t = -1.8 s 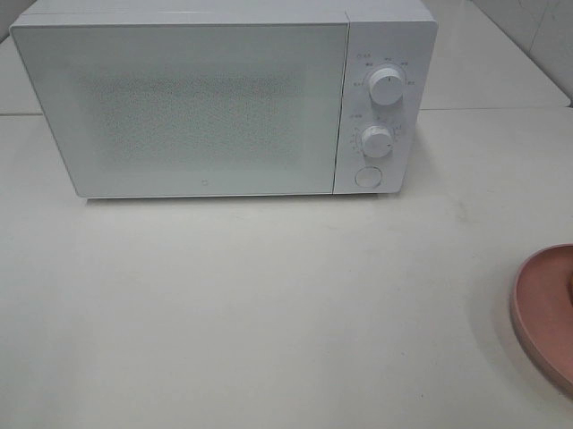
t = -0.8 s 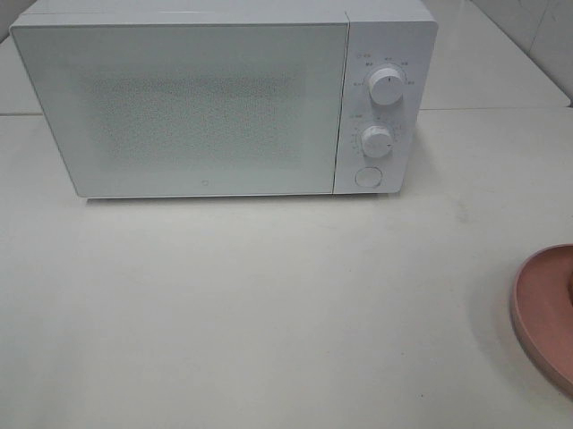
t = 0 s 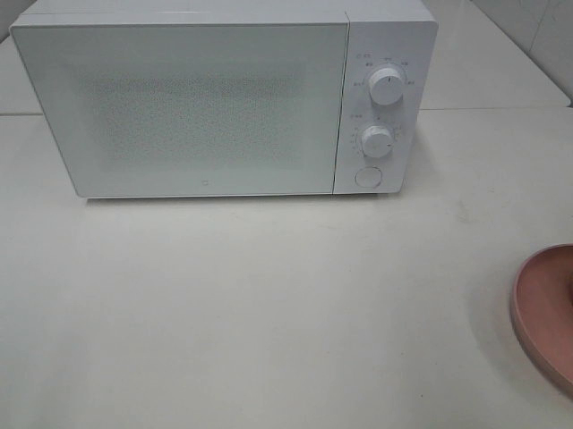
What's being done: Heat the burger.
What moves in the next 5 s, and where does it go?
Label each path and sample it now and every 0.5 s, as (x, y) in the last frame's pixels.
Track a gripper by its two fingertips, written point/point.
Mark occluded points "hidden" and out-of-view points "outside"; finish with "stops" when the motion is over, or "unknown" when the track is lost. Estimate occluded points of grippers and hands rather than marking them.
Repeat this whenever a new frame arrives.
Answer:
black robot gripper: outside outside outside (476, 154)/(498, 161) (463, 166)/(479, 172) (449, 178)/(461, 184) (435, 189)/(442, 195) (434, 206)/(437, 213) (427, 217)/(428, 224) (413, 211)/(415, 218) (396, 195)/(397, 202)

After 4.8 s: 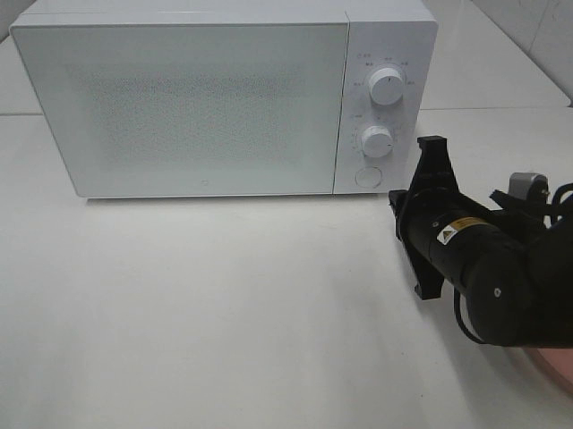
white microwave door: (192, 111) (192, 111) (192, 111) (192, 111) (192, 111) (192, 111) (179, 131) (162, 157) (126, 186) (79, 214) (79, 214)
black robot gripper: (404, 200)/(406, 207) (383, 188)/(384, 194) (370, 173)/(371, 180) (370, 175)/(371, 181) (368, 174)/(369, 181) (367, 174)/(368, 180) (367, 173)/(368, 180) (366, 173)/(367, 180) (368, 174)/(369, 180) (372, 176)/(373, 182) (378, 196)/(381, 201)

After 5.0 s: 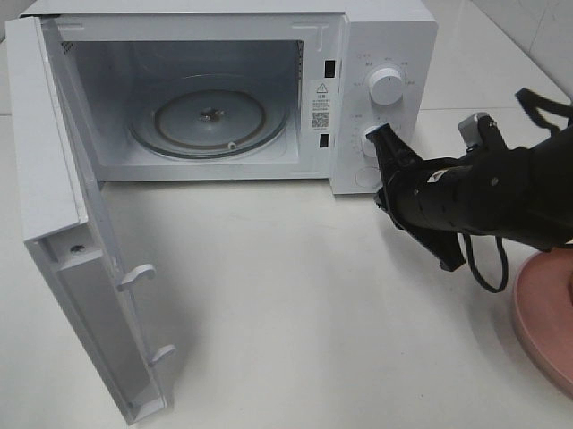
black robot gripper: (378, 196)/(381, 201) (398, 254)/(406, 257) (424, 256)/(437, 256) (467, 298)/(506, 281) (478, 317)/(537, 290) (488, 346)/(551, 318) (488, 352)/(554, 326) (486, 353)/(555, 329) (498, 360)/(555, 338) (523, 353)/(543, 341) (526, 357)/(542, 345)

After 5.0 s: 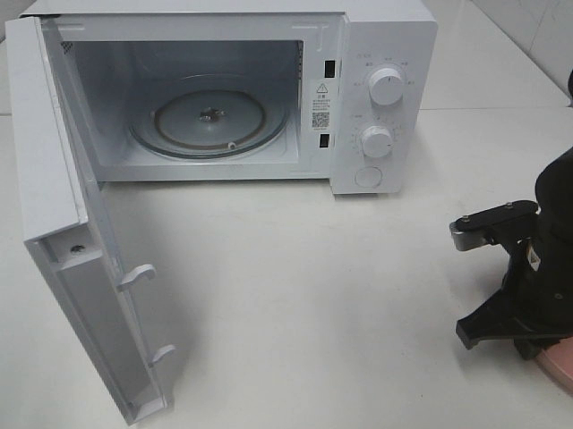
pink plate: (571, 318) (571, 308) hidden hidden hidden (555, 266) (510, 263) (473, 257) (435, 250) (398, 244) (362, 242)
burger: hidden hidden hidden hidden hidden (554, 220) (497, 220) (452, 212) (407, 203) (363, 196) (325, 196)
black robot gripper: (526, 357)/(542, 345) (546, 359)/(557, 349) (564, 337)/(570, 328) (571, 334)/(571, 325) (560, 338)/(563, 326) (542, 343)/(547, 328) (512, 347)/(515, 330) (485, 337)/(487, 320) (457, 328)/(459, 310) (430, 319)/(431, 301) (402, 316)/(404, 298)

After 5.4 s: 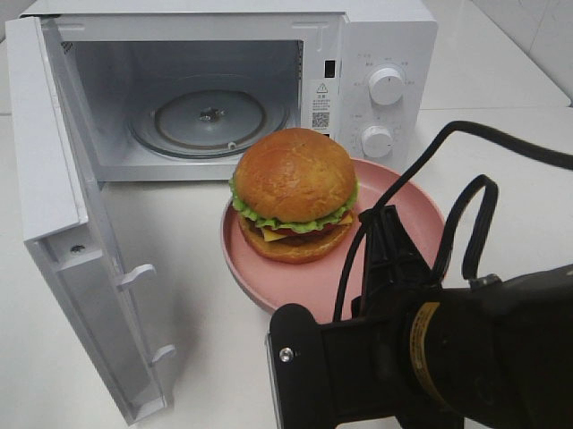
pink plate: (333, 240) (338, 213) (312, 204) (303, 210) (288, 186) (276, 182) (256, 168) (237, 155) (220, 143) (211, 133) (205, 125)
burger: (295, 195) (300, 172) (269, 167) (264, 175) (252, 149) (242, 147) (224, 135) (207, 123) (193, 112) (186, 102) (183, 93)
black robot gripper: (380, 313)/(381, 295) (387, 278)/(389, 261) (372, 262)/(374, 246) (370, 260)/(373, 244) (361, 231)/(364, 216) (339, 225)/(342, 210) (315, 208)/(317, 193) (291, 193)/(294, 179) (269, 180)/(271, 168) (253, 169)/(255, 156) (243, 160)/(244, 149)

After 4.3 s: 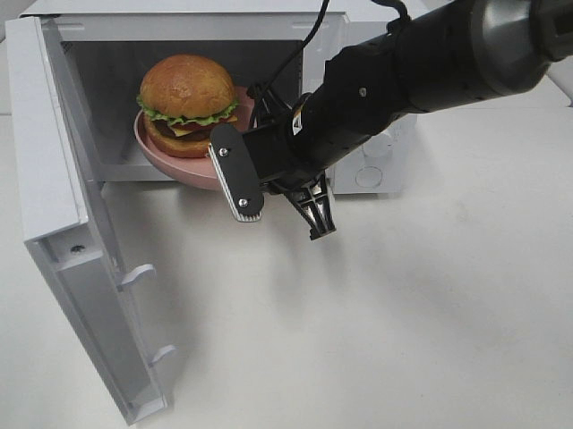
pink plate: (213, 137) (208, 129) (203, 120) (199, 108) (202, 115) (204, 119) stops
burger: (187, 105) (184, 97) (181, 89) (178, 80) (179, 86) (179, 92) stops
black robot gripper: (258, 173)/(260, 160) (247, 164)/(249, 152) (237, 156)/(239, 144) (226, 144)/(228, 133) (226, 151)/(228, 141) (226, 155)/(227, 141) (235, 165)/(237, 128) (251, 184)/(255, 130) (272, 192)/(278, 139) (299, 201)/(306, 146) (355, 230)/(379, 167)

